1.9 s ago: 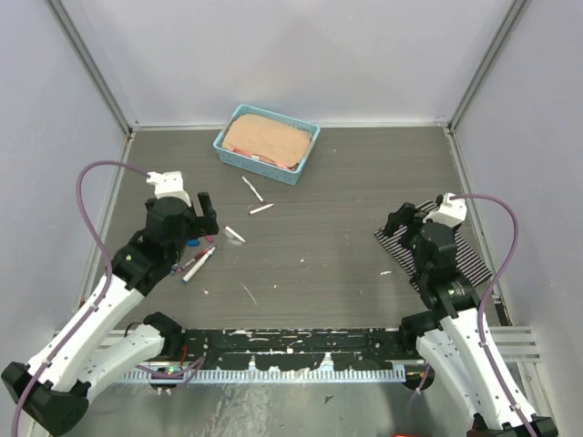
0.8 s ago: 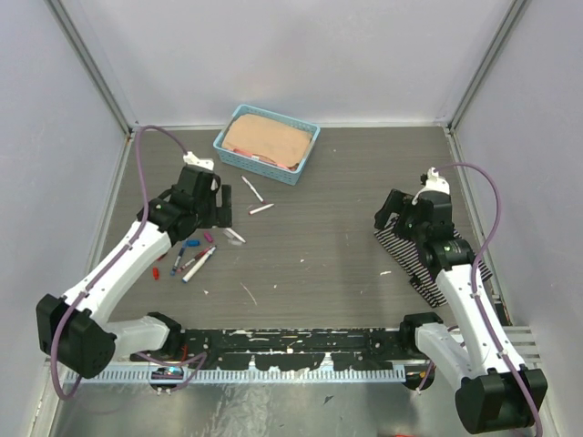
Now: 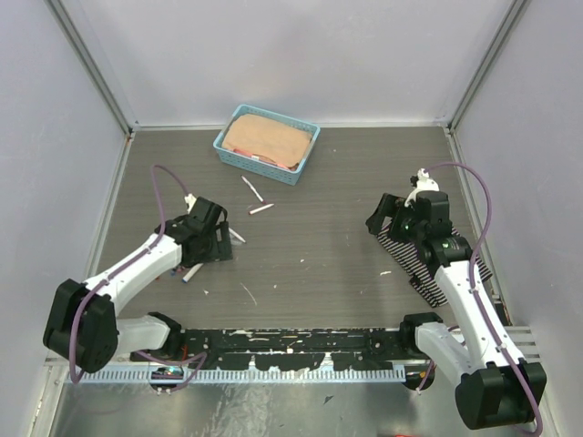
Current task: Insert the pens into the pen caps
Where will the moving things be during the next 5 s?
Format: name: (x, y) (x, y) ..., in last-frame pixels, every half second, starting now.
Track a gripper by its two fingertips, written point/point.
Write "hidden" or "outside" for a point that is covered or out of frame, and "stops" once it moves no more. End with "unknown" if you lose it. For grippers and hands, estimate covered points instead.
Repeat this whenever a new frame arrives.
white marker with blue label: (200, 264) (200, 264) (203, 266) (208, 269) (214, 271) (216, 267) (240, 242) (277, 230) (281, 227) (285, 224) (285, 222)
robot's left gripper: (197, 260)/(226, 256) (195, 261)/(219, 257) (197, 264)/(218, 261) (205, 265)/(215, 263) (210, 266)/(219, 265) (215, 262)/(216, 262) (237, 236)/(238, 236) (277, 224)/(278, 224) (287, 219)/(288, 219) (286, 218)/(287, 218) (270, 217)/(285, 215)
robot's right gripper: (369, 222)/(397, 228) (366, 224)/(394, 229) (364, 225)/(391, 231) (363, 226)/(390, 232) (364, 226)/(391, 231) (366, 222)/(394, 228) (346, 215)/(365, 223) (303, 240)/(319, 246) (293, 232)/(303, 231) (275, 229)/(281, 227) (273, 228)/(276, 226)

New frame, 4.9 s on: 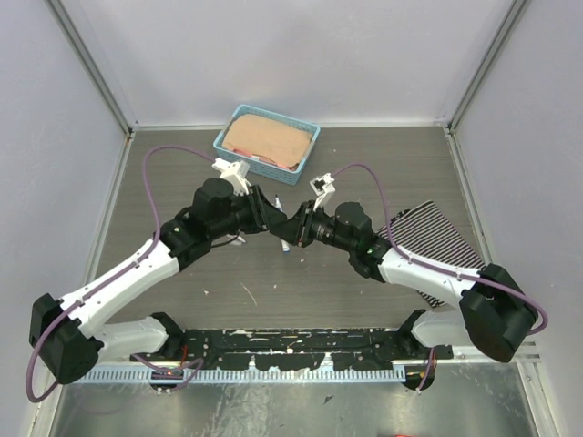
white marker with blue label: (281, 223) (310, 212) (333, 213) (335, 221) (334, 225) (332, 226) (332, 226) (332, 226) (338, 226) (360, 225) (377, 225)
robot's left gripper: (277, 217)/(285, 216) (209, 196)/(235, 193) (189, 232)/(213, 227) (185, 241)/(204, 235) (184, 243)/(201, 237) (185, 244)/(200, 239) (187, 244)/(199, 240) (189, 243)/(198, 240) (206, 237)/(214, 235) (281, 263)/(289, 267) (284, 263)/(295, 274)
robot's right gripper: (273, 228)/(275, 227) (301, 216)/(304, 215) (324, 217)/(329, 215) (329, 229)/(333, 227) (325, 231)/(330, 230) (324, 232)/(329, 231) (324, 232)/(329, 231) (324, 232)/(329, 231) (328, 232)/(333, 230) (351, 224)/(356, 223) (368, 228)/(374, 227)

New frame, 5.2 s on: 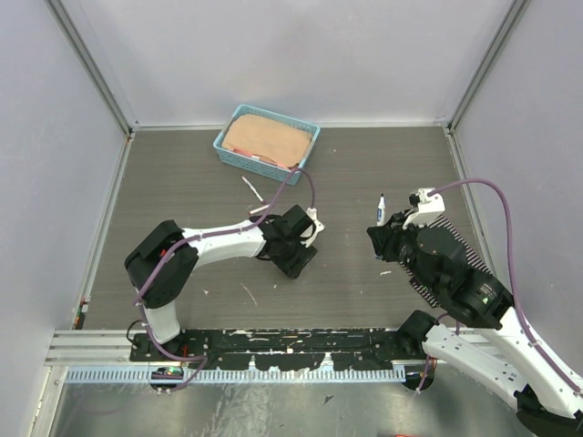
white marker with blue label: (381, 226) (385, 227) (389, 228) (390, 230) (388, 231) (375, 223) (350, 190) (346, 183) (343, 183) (338, 214) (315, 229)
blue pen cap: hidden (289, 268) (289, 268) (289, 268) (289, 268) (288, 268) hidden hidden hidden (273, 205) (277, 193)
robot's left gripper: (283, 262)/(297, 275) (279, 249)/(299, 252) (277, 269)/(295, 266) (282, 268)/(294, 266) (285, 267)/(290, 266) (285, 266)/(287, 266) (282, 266)/(285, 266) (291, 250)/(293, 250) (282, 231)/(284, 231) (272, 203)/(274, 204) (279, 193)/(281, 194)
robot's right gripper: (369, 228)/(374, 228) (373, 228)/(379, 228) (376, 230)/(382, 230) (378, 231)/(383, 231) (378, 233)/(384, 233) (358, 227)/(362, 227) (335, 189)/(339, 189) (330, 186)/(333, 186) (327, 183)/(331, 183) (328, 218)/(332, 216) (304, 236)/(306, 232)

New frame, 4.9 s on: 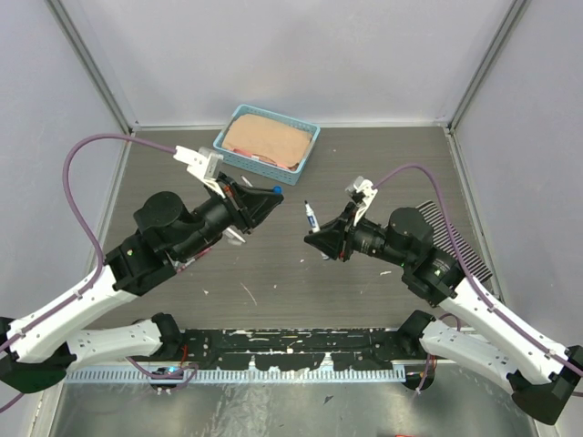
white marker with blue label: (316, 229) (303, 229) (298, 235) (295, 236) (295, 234) stops
robot's left gripper: (278, 193)/(280, 194) (282, 195)/(284, 196) (282, 191)/(283, 192) (282, 191)/(284, 193) (285, 196)/(286, 197) (288, 198)/(289, 199) (286, 199)/(294, 205) (278, 195)/(292, 203) (281, 196)/(293, 202) (283, 196)/(291, 201) (287, 199)/(288, 199)
robot's right gripper: (306, 236)/(309, 232) (291, 238)/(293, 233) (285, 247)/(286, 242) (284, 243)/(286, 239) (284, 239)/(286, 235) (283, 234)/(286, 230) (284, 231)/(286, 227) (283, 234)/(285, 230) (282, 239)/(284, 235) stops

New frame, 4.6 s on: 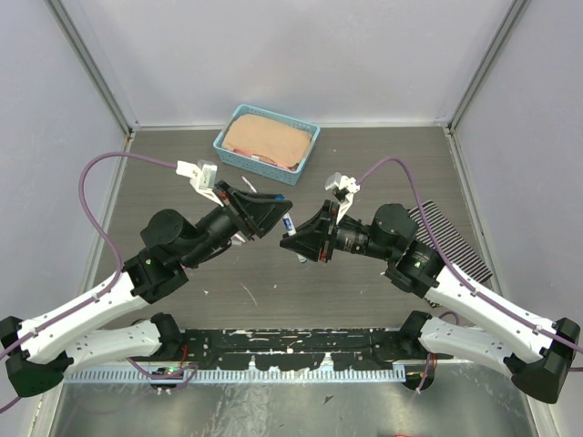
white marker with blue label: (292, 233) (292, 230) (292, 226) (293, 224) (295, 222) (297, 223) (300, 224) (303, 230) (306, 237) (303, 238) (300, 237)
blue pen cap: (281, 203) (281, 199) (281, 195) (283, 194) (284, 193) (285, 195) (287, 197) (290, 205) (291, 213) (284, 215) (280, 214)
robot's left gripper: (283, 196)/(291, 201) (287, 198)/(288, 199) (287, 193)/(289, 193) (287, 196)/(288, 197) (290, 193)/(291, 193) (292, 192)/(293, 193) (294, 197)/(295, 198) (300, 206)/(301, 207) (301, 214)/(302, 216) (290, 213)/(291, 215) (286, 212)/(287, 214)
robot's right gripper: (281, 240)/(283, 236) (280, 238)/(282, 234) (280, 231)/(283, 226) (284, 231)/(287, 227) (285, 227)/(288, 223) (290, 225)/(293, 220) (292, 228)/(295, 223) (297, 235)/(300, 230) (296, 241)/(298, 235) stops

